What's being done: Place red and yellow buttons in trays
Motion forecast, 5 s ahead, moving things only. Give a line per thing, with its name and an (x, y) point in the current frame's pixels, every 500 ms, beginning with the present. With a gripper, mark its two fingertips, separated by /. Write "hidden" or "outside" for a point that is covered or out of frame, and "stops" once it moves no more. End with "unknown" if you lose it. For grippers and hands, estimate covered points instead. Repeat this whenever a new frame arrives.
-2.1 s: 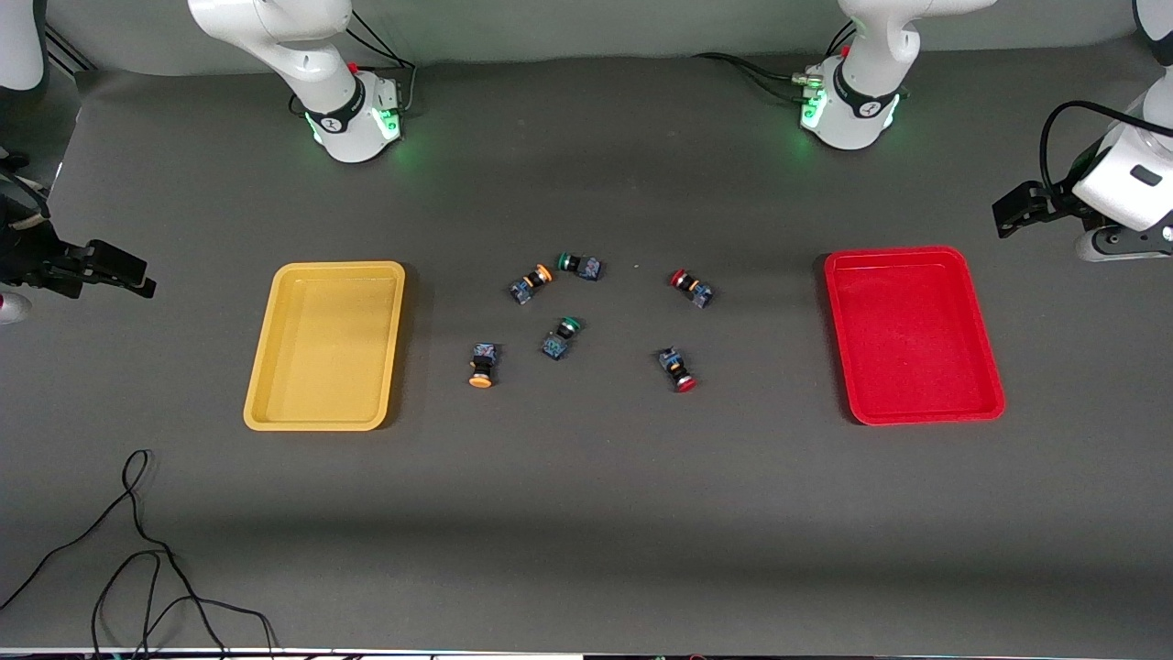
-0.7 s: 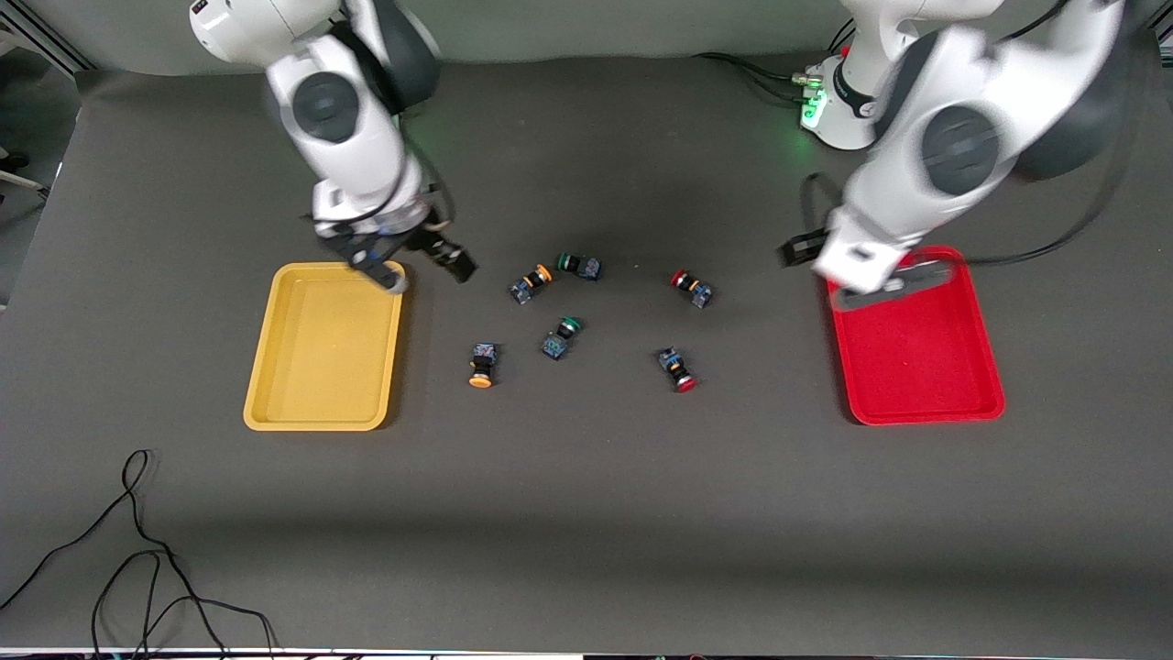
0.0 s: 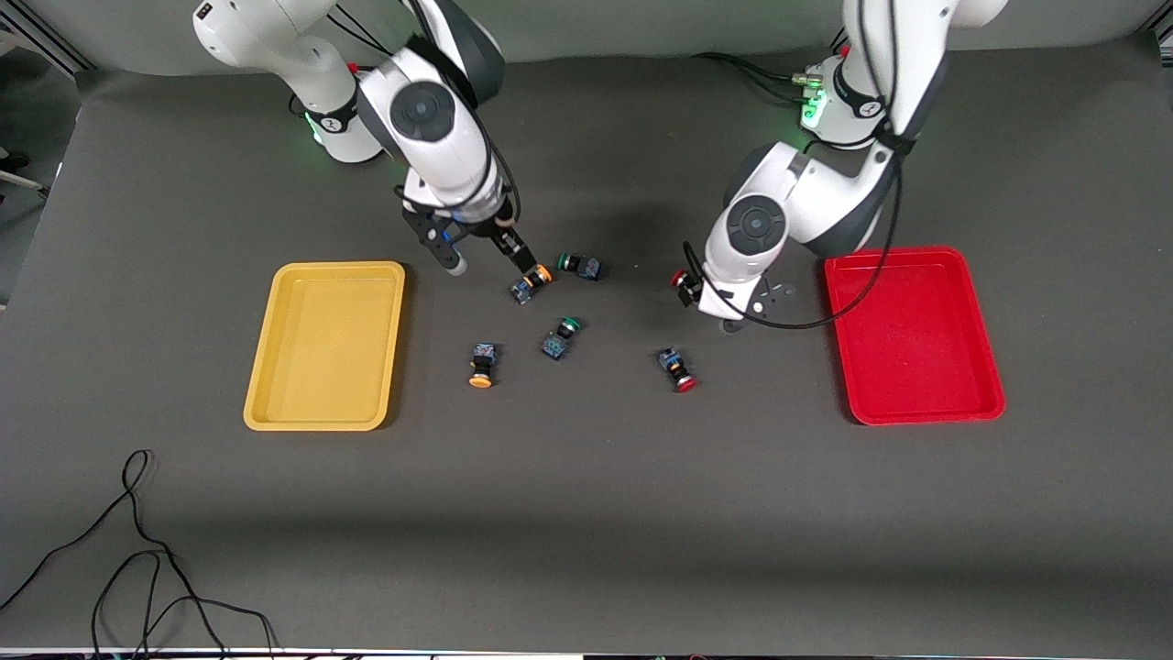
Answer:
yellow push button: (531, 282) (531, 282) (532, 282) (536, 280) (463, 260) (294, 290) (229, 325) (270, 341) (290, 352) hidden hidden
red push button: (691, 286) (691, 286) hidden hidden (893, 290) (885, 292) hidden hidden (885, 292) hidden hidden
robot's left gripper: (696, 297)/(737, 272) (680, 299)/(713, 277) (694, 293)/(708, 284) (821, 288)/(839, 281) (889, 294)/(906, 290) (870, 291)/(907, 284) (746, 311)/(794, 286) (684, 376)/(722, 345) (664, 384)/(698, 355) (673, 373)/(685, 362) (754, 332)/(770, 324)
robot's right gripper: (493, 230)/(525, 266) (510, 272)/(537, 305) (520, 286)/(537, 308) (525, 284)/(535, 296) (452, 264)/(468, 275) (266, 305)/(287, 309) (223, 345)/(243, 345) (265, 356)/(283, 355) (278, 362)/(297, 361) (242, 371)/(291, 365) (254, 369)/(309, 370)

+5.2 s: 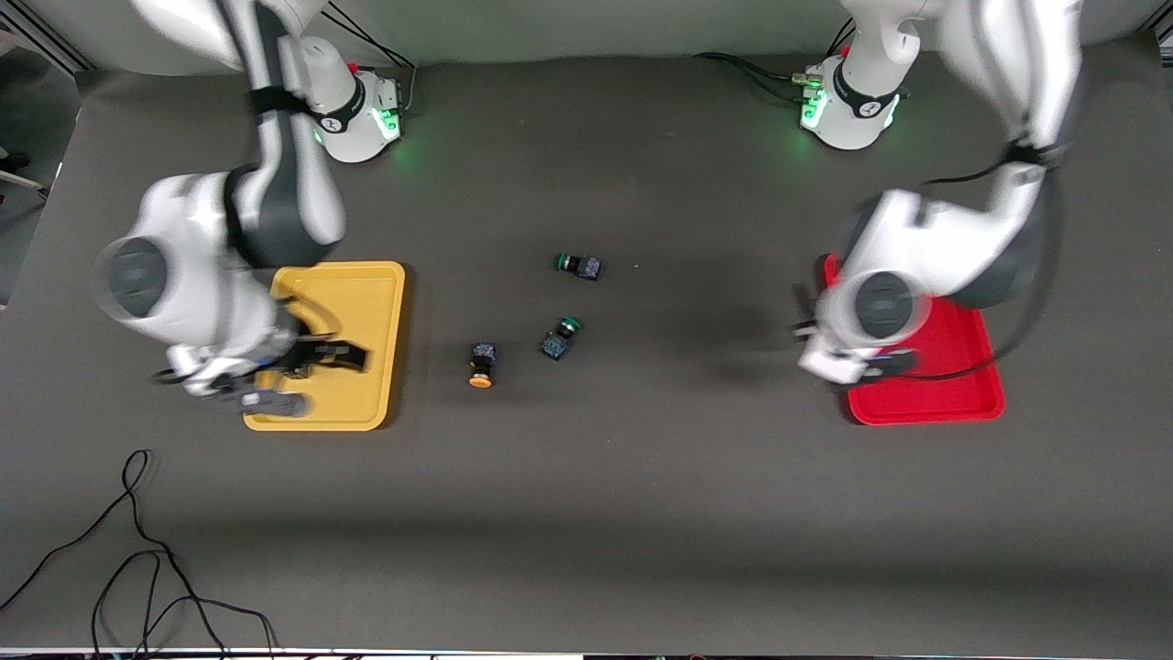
yellow push button: (482, 365) (482, 365) (482, 365) (476, 358) (467, 349) (427, 344) (354, 353) (349, 361) stops
robot's left gripper: (829, 324)/(848, 317) (917, 346)/(936, 345) (909, 346)/(940, 347) (937, 319)/(998, 316) (987, 288)/(1059, 282) (979, 259)/(1052, 254) (982, 250)/(1057, 246) (1000, 263)/(1079, 258) (1003, 254)/(1083, 248) (1001, 243)/(1081, 237) (1000, 242)/(1079, 236)
robot's right gripper: (308, 362)/(364, 367) (437, 364)/(490, 368) (467, 367)/(513, 373) (469, 371)/(506, 377) (480, 371)/(497, 373) (420, 353)/(439, 353) (322, 373)/(340, 371) (341, 370)/(359, 367) (308, 375)/(357, 369) (268, 355)/(326, 351) (241, 342)/(305, 340)

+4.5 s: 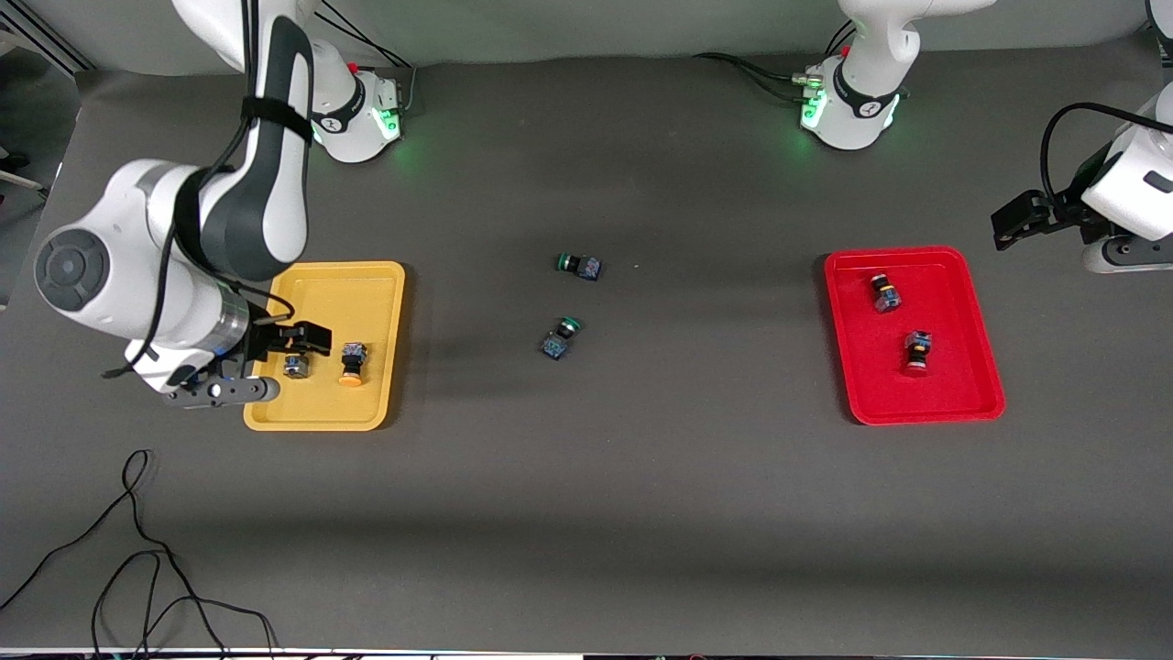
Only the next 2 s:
robot's right gripper: (266, 354)/(325, 349) (237, 343)/(301, 341) (147, 326)/(209, 325) (106, 301)/(170, 299) (79, 286)/(145, 288)

